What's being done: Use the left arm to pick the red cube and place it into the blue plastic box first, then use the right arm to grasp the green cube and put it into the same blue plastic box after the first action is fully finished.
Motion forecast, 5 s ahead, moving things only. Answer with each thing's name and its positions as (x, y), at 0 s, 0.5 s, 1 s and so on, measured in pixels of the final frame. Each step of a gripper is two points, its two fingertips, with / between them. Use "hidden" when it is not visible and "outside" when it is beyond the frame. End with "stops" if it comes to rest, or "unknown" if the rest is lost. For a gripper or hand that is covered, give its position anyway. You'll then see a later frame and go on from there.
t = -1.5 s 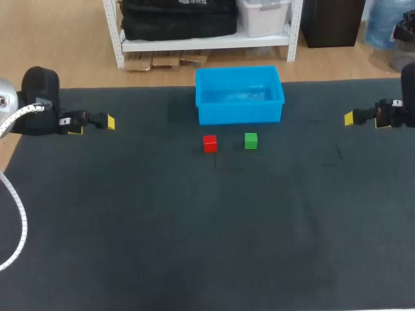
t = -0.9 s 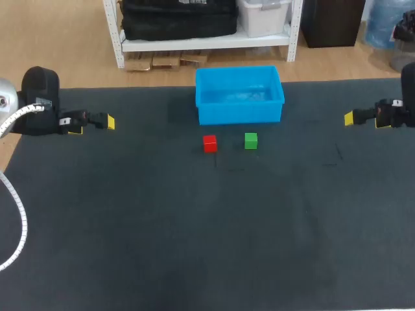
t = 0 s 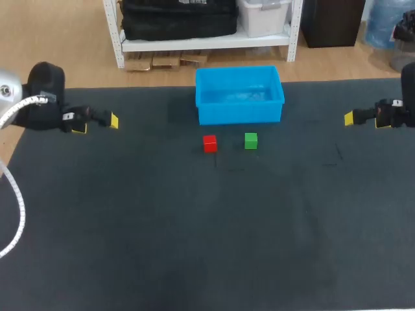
robot's left gripper: (85, 129)/(115, 125) (95, 120)/(125, 116) (110, 114)/(142, 110) (126, 108)/(157, 104) (134, 103)/(166, 102) (138, 103)/(172, 103) (149, 99)/(184, 100) (163, 102)/(197, 102) (165, 102)/(200, 104) (173, 101)/(208, 103) (176, 102)/(211, 102)

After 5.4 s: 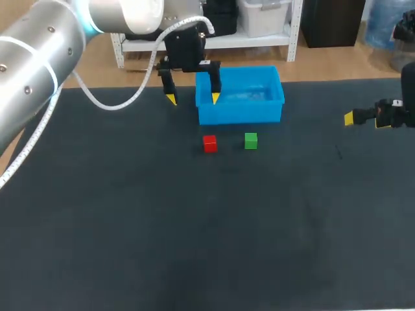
robot's left gripper: (176, 103)/(211, 102) (176, 103)/(211, 102) (167, 108)/(203, 109) (174, 108)/(211, 107) (185, 111)/(221, 111) (188, 116)/(224, 116) (186, 129)/(221, 129) (189, 136)/(223, 135) (191, 144)/(224, 143) (191, 150)/(224, 147) (193, 152)/(222, 150)

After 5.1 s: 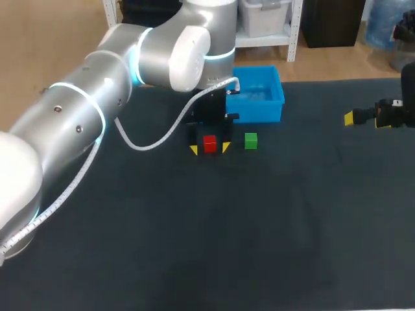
red cube: (210, 144) (209, 144) (206, 129) (206, 111) (204, 97) (202, 80) (206, 69) (208, 59) (212, 54) (216, 55) (221, 73)
robot's left gripper: (195, 152)/(219, 150) (201, 151)/(213, 150) (198, 137)/(209, 136) (198, 119)/(210, 119) (196, 106)/(208, 106) (194, 89)/(207, 89) (197, 76)/(210, 78) (199, 66)/(211, 68) (204, 60)/(216, 63) (208, 61)/(219, 64) (214, 65)/(225, 68)

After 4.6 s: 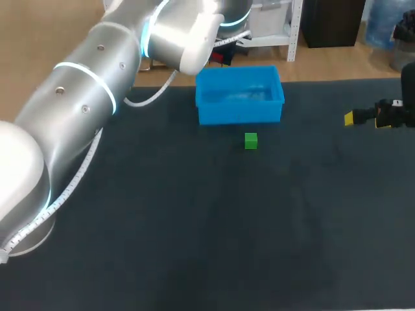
red cube: (217, 56) (222, 77) (227, 99) stops
robot's left gripper: (209, 61)/(220, 65) (214, 65)/(225, 68) (205, 61)/(233, 69) (199, 63)/(233, 69) (189, 72)/(224, 75) (186, 75)/(221, 74) (184, 82)/(218, 78) (179, 90)/(213, 83) (179, 96)/(212, 88) (176, 103)/(207, 93) (170, 110)/(202, 100)

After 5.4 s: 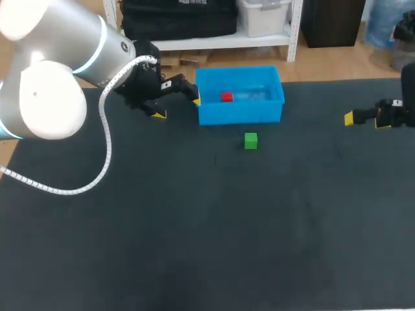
robot's right gripper: (346, 123)/(376, 124) (346, 123)/(376, 124) (346, 123)/(376, 124) (346, 124)/(375, 126) (338, 119)/(367, 118) (298, 120)/(329, 117) (285, 122)/(320, 117) (279, 117)/(317, 112) (271, 118)/(310, 116) (261, 117)/(299, 116) (253, 118)/(290, 117)

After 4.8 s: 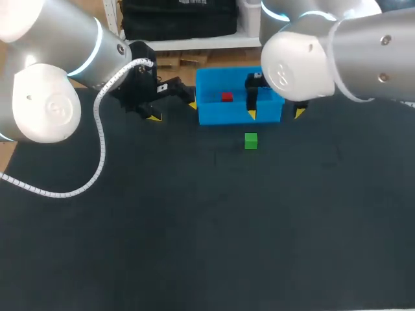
green cube: (251, 141) (251, 141) (251, 141) (251, 141) (251, 141) (251, 141) (251, 141) (251, 141) (251, 141) (252, 141) (253, 132)
robot's right gripper: (256, 118)/(294, 117) (248, 119)/(286, 118) (244, 121)/(281, 120) (240, 125)/(276, 125) (237, 132)/(273, 131) (238, 135)/(272, 134) (236, 140)/(270, 138) (236, 144)/(270, 142) (238, 148)/(271, 146) (245, 147)/(260, 147) (247, 139)/(259, 139)

